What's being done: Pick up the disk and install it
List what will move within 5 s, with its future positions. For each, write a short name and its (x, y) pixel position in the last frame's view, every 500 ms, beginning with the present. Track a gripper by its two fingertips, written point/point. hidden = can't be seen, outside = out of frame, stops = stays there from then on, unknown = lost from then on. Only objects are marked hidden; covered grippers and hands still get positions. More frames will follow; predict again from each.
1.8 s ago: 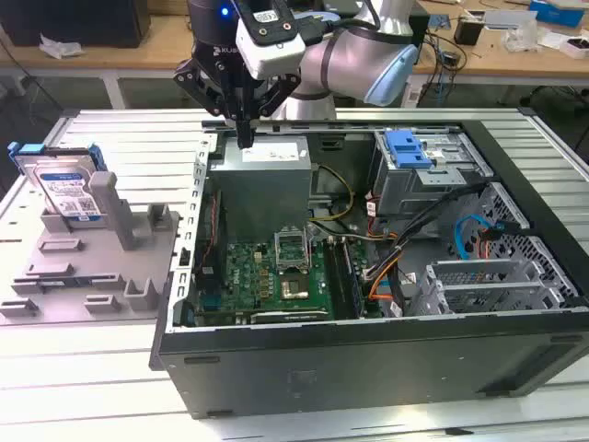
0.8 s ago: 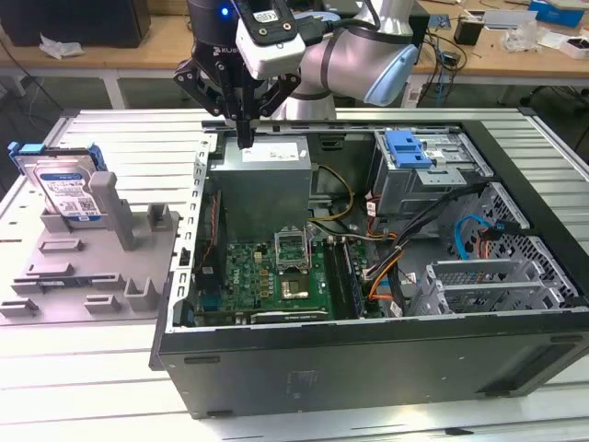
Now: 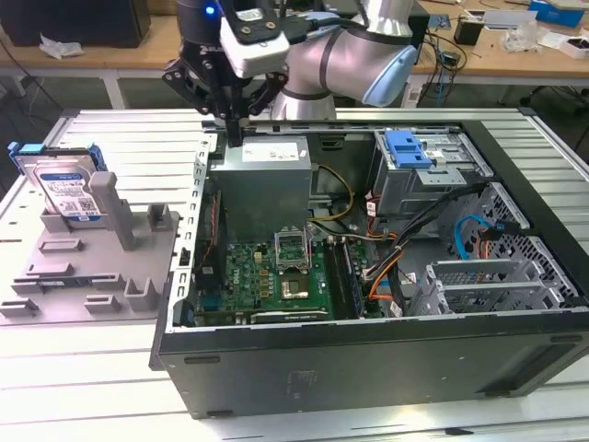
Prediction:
gripper: (241, 144)/(240, 144) (219, 139)/(219, 139) (203, 134)/(202, 134) (184, 132)/(184, 132) (168, 130)/(168, 130) (152, 128)/(151, 128) (129, 125)/(129, 125) (109, 122)/(109, 122) (92, 119)/(92, 119) (78, 117)/(77, 117) (60, 114)/(60, 114)

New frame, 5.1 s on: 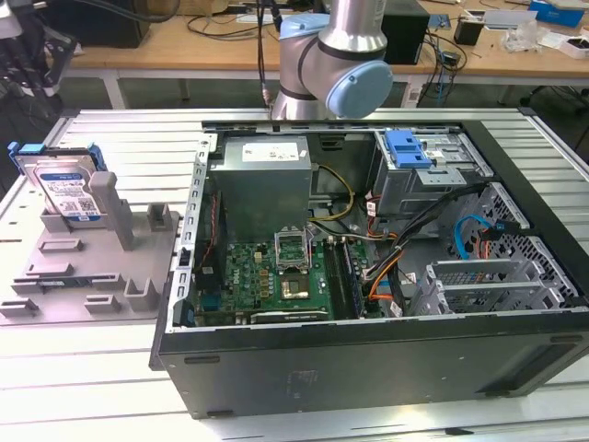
gripper: (58, 113)/(57, 113) (53, 112)/(53, 112) (52, 112)/(52, 112) (51, 112)/(51, 112) (51, 112)/(51, 112) (51, 112)/(50, 112) (46, 113)/(45, 113) (44, 114)/(43, 114) (43, 114)/(43, 114) (42, 115)/(42, 115) (48, 114)/(34, 117)

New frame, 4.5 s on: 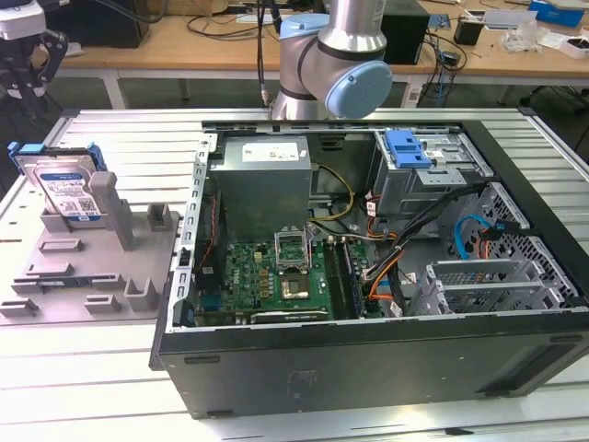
gripper: (42, 115)/(42, 115) (48, 114)/(34, 117) (54, 113)/(26, 119) (53, 113)/(25, 120) (54, 112)/(22, 122) (53, 113)/(22, 124) (52, 113)/(23, 125) (51, 113)/(25, 127) (50, 114)/(26, 128) stops

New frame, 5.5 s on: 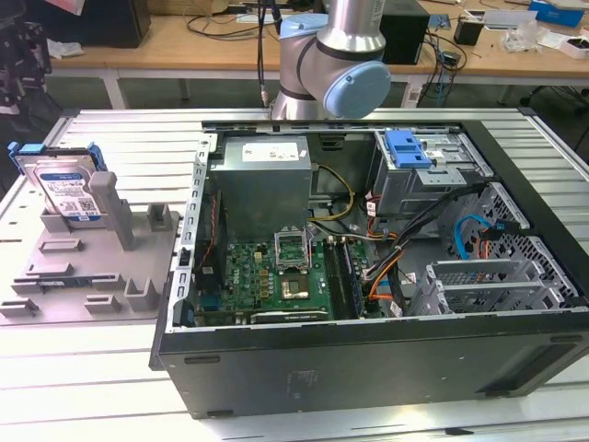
gripper: (46, 116)/(30, 131) (44, 117)/(29, 132) (44, 118)/(31, 132) (44, 118)/(33, 133) (43, 119)/(33, 134) (41, 120)/(32, 135) (38, 120)/(29, 136) stops

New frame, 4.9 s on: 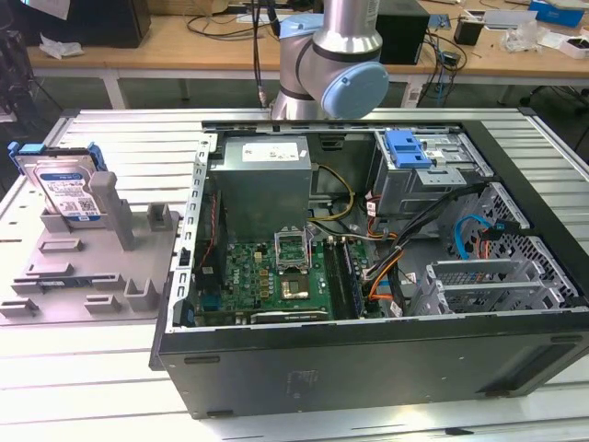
gripper: (35, 122)/(26, 138) (37, 124)/(26, 140) (38, 126)/(26, 141) (39, 128)/(27, 144) (40, 131)/(28, 147) (40, 133)/(28, 149) (40, 135)/(29, 151) (41, 137)/(30, 153) (42, 139)/(31, 155) stops

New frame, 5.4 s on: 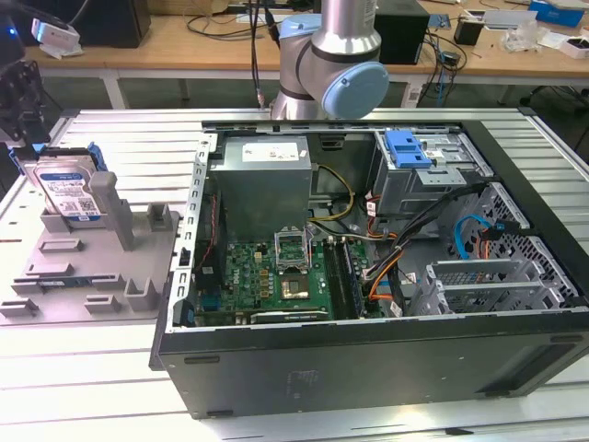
gripper: (45, 144)/(34, 160) (47, 147)/(35, 163) (48, 149)/(37, 165) (48, 151)/(38, 167) (49, 153)/(39, 169) (50, 155)/(39, 171) (51, 157)/(41, 173) (52, 158)/(41, 174) (52, 159)/(42, 175) stops

